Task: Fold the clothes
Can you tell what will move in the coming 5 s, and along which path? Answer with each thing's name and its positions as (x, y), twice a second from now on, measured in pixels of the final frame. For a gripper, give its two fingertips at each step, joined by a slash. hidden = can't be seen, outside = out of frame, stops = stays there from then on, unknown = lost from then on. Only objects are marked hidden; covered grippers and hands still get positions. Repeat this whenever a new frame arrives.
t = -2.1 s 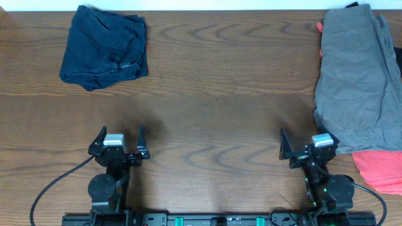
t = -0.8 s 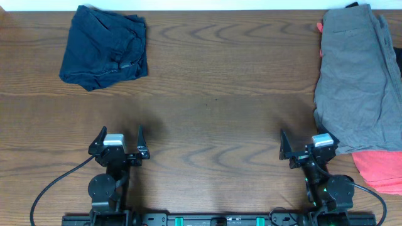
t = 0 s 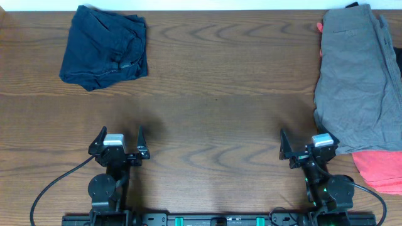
robot's left gripper: (107, 127)/(141, 127) (107, 127)/(141, 127) (107, 127)/(141, 127) (109, 128)/(142, 128) (101, 106)/(137, 107) (103, 100)/(137, 100) (112, 106)/(143, 106) (115, 107)/(146, 107) stops
robot's right gripper: (282, 130)/(316, 123) (284, 130)/(318, 123) (294, 125)/(330, 123) (297, 121)/(335, 119) (296, 94)/(338, 86) (275, 63)/(308, 51) (271, 62)/(301, 52) (379, 58)/outside (400, 87)/outside outside outside

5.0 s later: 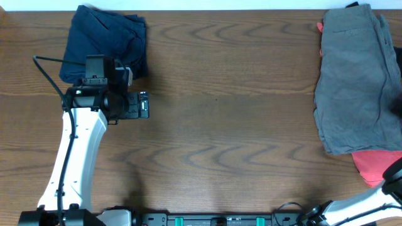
grey shorts: (359, 85) (354, 84) (336, 80) (309, 86) (282, 91) (266, 94) stops
robot's left gripper: (116, 107)/(147, 107) (116, 107)/(147, 106) (102, 102)/(133, 98) (88, 105)/(120, 98) (88, 105)/(120, 98) (111, 124)/(140, 117) (150, 131)/(177, 130) (170, 136)/(191, 133) (174, 141)/(188, 138) (173, 141)/(186, 138) (176, 138)/(180, 137)
robot's right gripper: outside (352, 62)/(352, 62) (237, 67)/(237, 67) (168, 96)/(168, 96) (155, 107)/(168, 95) (209, 76)/(235, 65) (235, 65)/(261, 58) (238, 65)/(263, 58) stops

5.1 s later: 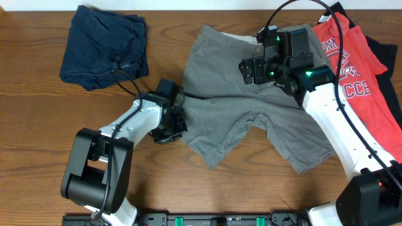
grey shorts: (265, 94) (265, 94) (265, 94) (265, 94) (258, 97) (240, 108) (234, 112) stops
robot's left gripper: (178, 138)/(179, 137) (171, 134)/(181, 130) (175, 128)/(188, 124) (183, 126)/(185, 125) (173, 141)/(174, 140) (159, 163)/(167, 160) (152, 154)/(171, 148) (153, 90)/(176, 88) (149, 85)/(174, 84) (148, 67)/(176, 68) (162, 55)/(187, 59)
robot's right gripper: (240, 66)/(265, 60) (240, 66)/(265, 60) (240, 66)/(265, 60) (240, 67)/(266, 60) (240, 67)/(266, 60) (240, 68)/(265, 62) (248, 75)/(273, 71) (253, 93)/(273, 92) (262, 116)/(289, 118) (260, 133)/(288, 137) (258, 101)/(287, 103)

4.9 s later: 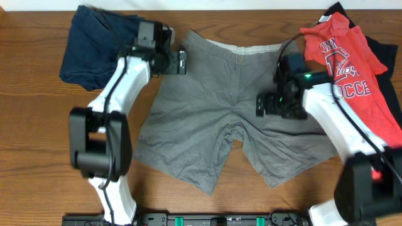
grey shorts: (234, 112) (234, 112) (234, 112) (222, 117) (210, 123) (207, 124) (207, 124) (209, 121) (220, 101) (235, 90) (240, 87)
robot's left gripper: (160, 60)/(185, 62) (165, 60)/(188, 67) (166, 72)/(180, 76) (168, 88)/(168, 88) (136, 101)/(137, 101) (124, 103)/(144, 101) (106, 68)/(136, 64) (105, 62)/(136, 61) (114, 62)/(144, 61) (139, 67)/(164, 68) (147, 47)/(171, 49)
robot's right gripper: (257, 110)/(286, 113) (258, 96)/(287, 96) (258, 93)/(286, 93) (260, 91)/(284, 90) (254, 84)/(276, 84) (246, 84)/(266, 81) (236, 103)/(255, 99) (239, 88)/(257, 84) (240, 54)/(258, 54) (264, 41)/(282, 43) (257, 52)/(281, 51)

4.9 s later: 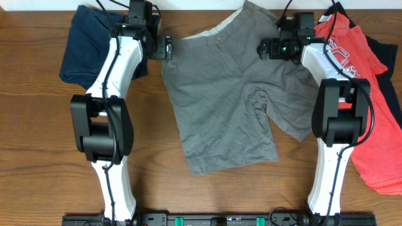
grey shorts: (240, 87) (240, 87) (237, 90) (221, 103) (214, 105) (207, 108) (203, 110) (202, 110) (206, 106) (217, 98) (221, 94)
robot's left gripper: (144, 49)/(169, 50) (156, 56)/(176, 57) (167, 67)/(168, 67) (140, 76)/(141, 76) (131, 79)/(131, 79) (130, 78)/(131, 77) (129, 77)/(132, 77) (128, 78)/(132, 77) (128, 75)/(133, 74) (127, 71)/(135, 70) (127, 71)/(135, 69)
robot's right gripper: (258, 50)/(281, 50) (263, 34)/(290, 31) (265, 43)/(287, 41) (268, 62)/(290, 64) (259, 85)/(276, 86) (234, 114)/(250, 112) (231, 123)/(245, 121) (230, 118)/(244, 115) (246, 94)/(257, 92) (269, 75)/(281, 75) (275, 93)/(291, 94)

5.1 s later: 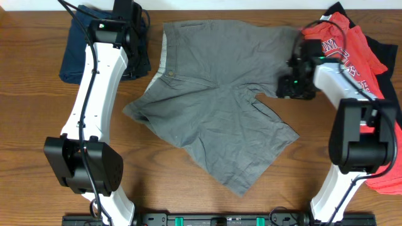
grey shorts: (221, 94) (221, 94) (221, 94) (221, 94) (221, 94) (221, 94) (221, 94) (221, 94) (219, 91) (217, 87) (215, 84)
robot's left gripper: (126, 71)/(135, 70) (107, 90)/(117, 88) (115, 111)/(130, 108) (127, 113)/(140, 109) (136, 111)/(136, 111) (128, 125)/(145, 119) (128, 124)/(146, 119) (128, 124)/(146, 119) (131, 123)/(144, 120) (132, 115)/(133, 114) (133, 113)/(134, 112)
robot's right gripper: (278, 93)/(295, 95) (280, 95)/(301, 95) (248, 119)/(272, 115) (239, 138)/(262, 131) (230, 171)/(248, 157) (233, 181)/(253, 166) (235, 188)/(251, 176) (234, 194)/(247, 183) (244, 188)/(244, 188) (249, 148)/(249, 148) (290, 111)/(290, 111)

